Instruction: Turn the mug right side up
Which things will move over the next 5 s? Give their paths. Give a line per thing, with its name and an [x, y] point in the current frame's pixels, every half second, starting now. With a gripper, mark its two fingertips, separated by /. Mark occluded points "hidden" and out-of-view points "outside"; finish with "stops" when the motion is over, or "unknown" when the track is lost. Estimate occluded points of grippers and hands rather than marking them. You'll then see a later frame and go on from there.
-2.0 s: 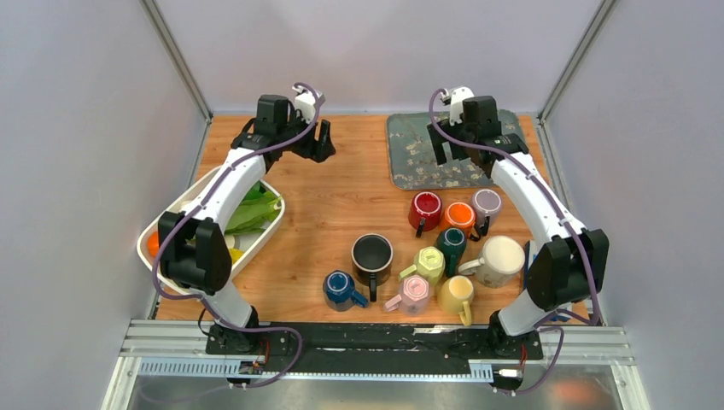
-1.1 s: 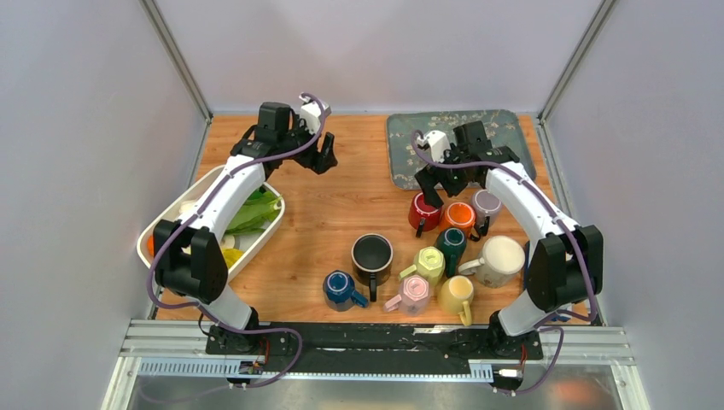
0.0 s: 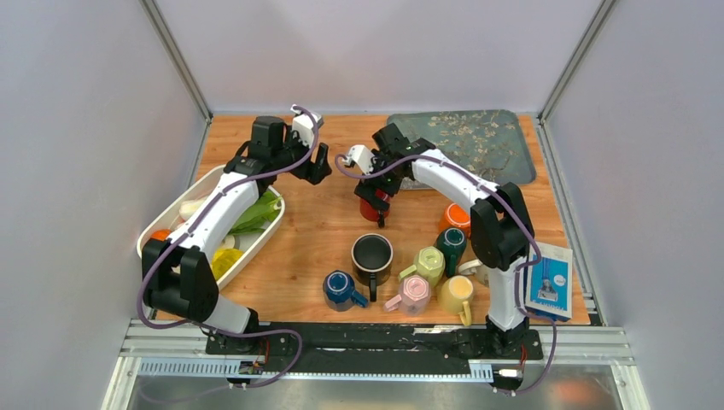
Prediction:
red mug: [374, 205] [373, 202] [374, 198] [376, 196] [380, 192] [380, 191] [378, 194] [376, 149] [353, 148] stops
robot's left gripper: [313, 159]/[331, 171] [307, 171]/[326, 182] [304, 168]/[324, 178] [305, 168]/[324, 177] [306, 170]/[325, 180] [307, 172]/[326, 181] [308, 171]/[326, 181] [316, 160]/[332, 182] [327, 139]/[341, 162] [330, 127]/[341, 144] [335, 130]/[342, 141]
robot's right gripper: [376, 208]/[386, 182] [387, 221]/[402, 198] [385, 214]/[401, 193] [384, 204]/[403, 186] [395, 202]/[405, 186] [396, 206]/[401, 197] [395, 209]/[396, 207] [384, 169]/[385, 168] [361, 170]/[361, 172] stops

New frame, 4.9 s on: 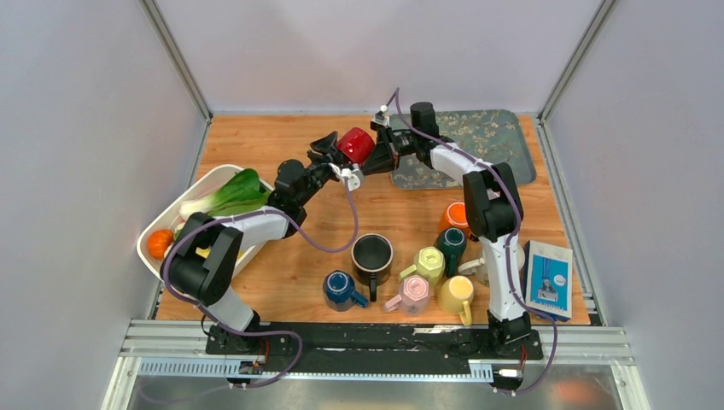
red mug: [355, 146] [354, 146] [350, 153] [345, 165] [340, 177] [337, 182] [336, 181] [334, 179] [334, 182] [341, 191] [358, 183]
robot's left gripper: [336, 133]/[341, 142] [341, 137]/[341, 138] [329, 140]/[329, 140] [325, 171]/[325, 171] [329, 176]/[329, 176] [325, 170]/[325, 170] [325, 172]/[325, 172] [327, 179]/[327, 179] [325, 178]/[325, 178] [322, 177]/[327, 180] [289, 156]/[306, 157]
robot's right gripper: [362, 169]/[362, 171] [362, 169]/[362, 171] [372, 135]/[368, 144] [382, 119]/[379, 123] [385, 95]/[396, 88] [371, 178]/[373, 141] [371, 189]/[369, 159] [363, 188]/[358, 168] [355, 182]/[353, 173] [358, 186]/[357, 181] [379, 188]/[380, 185]

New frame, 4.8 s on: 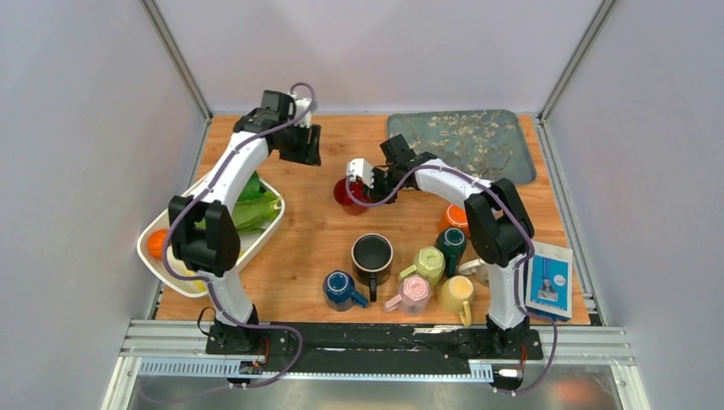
red mug: [351, 196] [374, 157] [397, 117] [406, 116] stops
robot's right gripper: [373, 201]/[373, 197] [402, 142]/[405, 140] [405, 133]/[408, 131] [412, 133]/[415, 132] [409, 134]/[412, 133] [400, 136]/[422, 128] [401, 111]/[430, 101] [438, 113]/[470, 100] [467, 171]/[499, 163] [487, 190]/[519, 188] [485, 204]/[503, 204]

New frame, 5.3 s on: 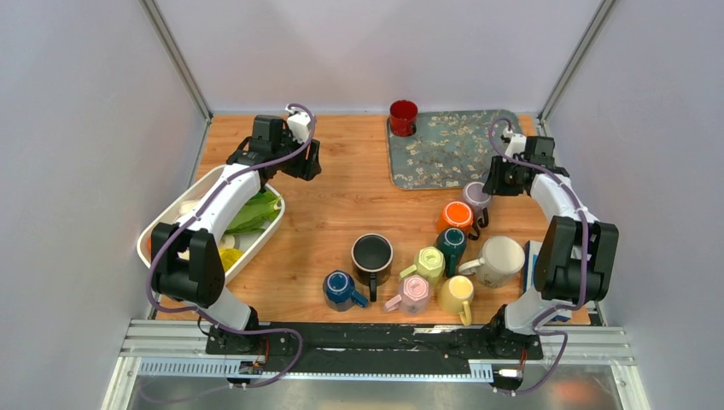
lavender mug: [476, 200] [448, 199] [420, 198] [397, 197] [396, 196] [397, 197] [398, 196] [395, 194] [388, 186] [373, 163] [356, 142]
orange mug: [456, 219] [450, 221] [444, 223] stops
robot's left gripper: [305, 164]/[321, 170] [305, 166]/[321, 172] [305, 167]/[321, 174] [304, 168]/[320, 175] [304, 168]/[320, 175] [304, 168]/[320, 175] [305, 167]/[321, 174] [305, 168]/[321, 174] [307, 168]/[322, 176] [316, 155]/[332, 174] [322, 140]/[333, 162]
robot's right gripper: [482, 190]/[490, 190] [453, 183]/[460, 182] [412, 180]/[418, 178] [401, 183]/[419, 173] [405, 203]/[421, 186] [409, 203]/[426, 185] [414, 208]/[426, 191] [412, 212]/[419, 201] [409, 206]/[411, 204] [382, 173]/[384, 171] [364, 163]/[364, 164]

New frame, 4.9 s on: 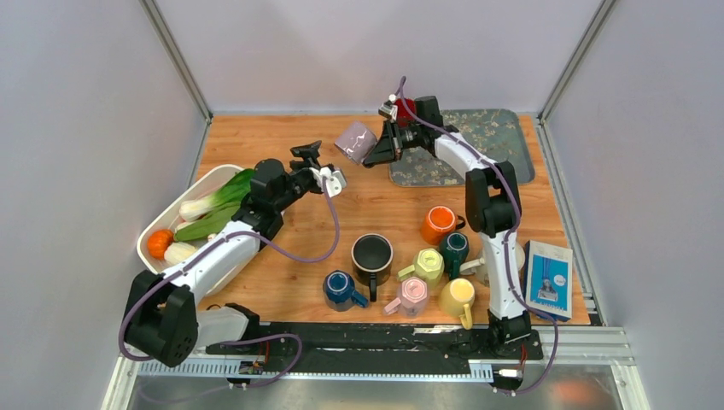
lavender mug: [356, 142] [355, 142] [353, 142] [351, 144] [339, 161] [331, 178] [332, 176] [334, 175] [336, 175] [341, 177] [351, 170]
robot's left gripper: [321, 143]/[332, 164] [328, 136]/[336, 156] [327, 133]/[333, 145] [334, 138]/[334, 138] [321, 152]/[321, 152] [316, 168]/[316, 168] [323, 164]/[323, 164] [325, 174]/[325, 174] [326, 174]/[326, 174] [320, 165]/[328, 169] [296, 154]/[317, 159]
robot's right gripper: [364, 162]/[365, 163] [360, 163]/[360, 165] [360, 165]/[360, 167] [361, 161]/[361, 165] [372, 144]/[370, 157] [364, 116]/[366, 115] [371, 144]/[378, 108] [367, 185]/[363, 159] [357, 181]/[353, 166] [360, 179]/[360, 175] [370, 178]/[370, 174]

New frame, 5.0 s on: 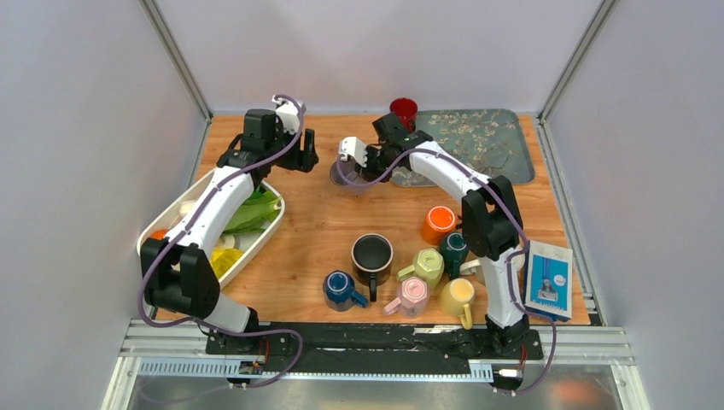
lavender mug: [348, 173] [395, 128] [427, 97] [432, 96] [433, 102] [437, 105] [433, 116] stops
robot's left gripper: [296, 154]/[317, 159] [290, 144]/[310, 151] [291, 144]/[311, 151] [292, 146]/[311, 153] [295, 147]/[313, 154] [296, 147]/[313, 154] [286, 153]/[311, 155] [290, 92]/[313, 80] [292, 78]/[306, 55] [302, 77]/[312, 54] [307, 103]/[319, 86]
robot's right gripper: [369, 179]/[369, 175] [399, 143]/[401, 140] [440, 109]/[444, 108] [438, 116]/[441, 115] [440, 115]/[443, 114] [442, 120]/[445, 119] [439, 131]/[442, 130] [437, 131]/[440, 130] [433, 134]/[443, 131] [433, 131]/[444, 128] [429, 131]/[453, 125]

